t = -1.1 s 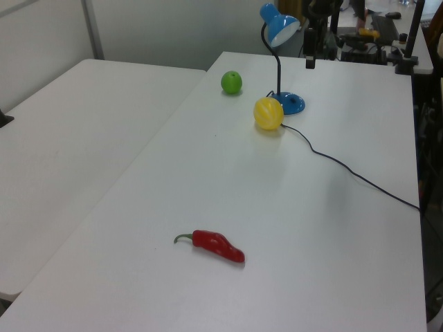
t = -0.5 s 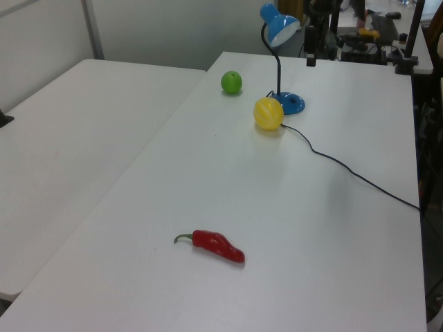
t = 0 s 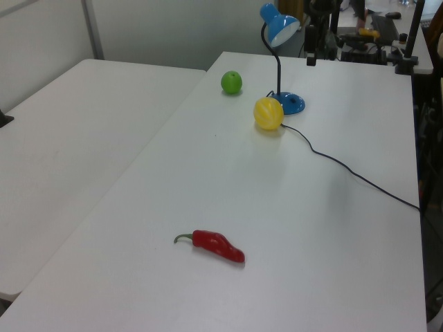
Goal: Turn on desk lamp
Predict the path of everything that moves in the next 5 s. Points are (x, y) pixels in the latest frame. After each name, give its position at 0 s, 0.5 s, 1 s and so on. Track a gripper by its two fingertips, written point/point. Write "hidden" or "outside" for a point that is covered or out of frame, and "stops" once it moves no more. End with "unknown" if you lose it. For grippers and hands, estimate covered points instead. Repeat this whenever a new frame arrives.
gripper: (320, 50)/(311, 65) (320, 50)/(311, 65) (318, 57)/(313, 65) (315, 62)/(315, 62) (322, 60)/(322, 61) (323, 79)/(323, 79) (316, 94)/(316, 94) (307, 97)/(306, 98) (296, 97)/(296, 97) stops

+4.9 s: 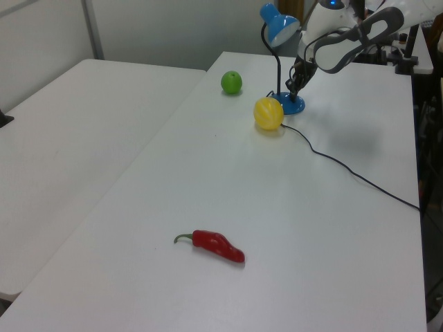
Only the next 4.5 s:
gripper: (292, 97)/(292, 97) (292, 96)/(292, 96) (291, 96)/(291, 96) (291, 95)/(291, 96) (296, 93)/(296, 94) (300, 89)/(300, 89) (322, 73)/(321, 73) (326, 57)/(322, 64) (326, 46)/(318, 60) (318, 45)/(309, 58)

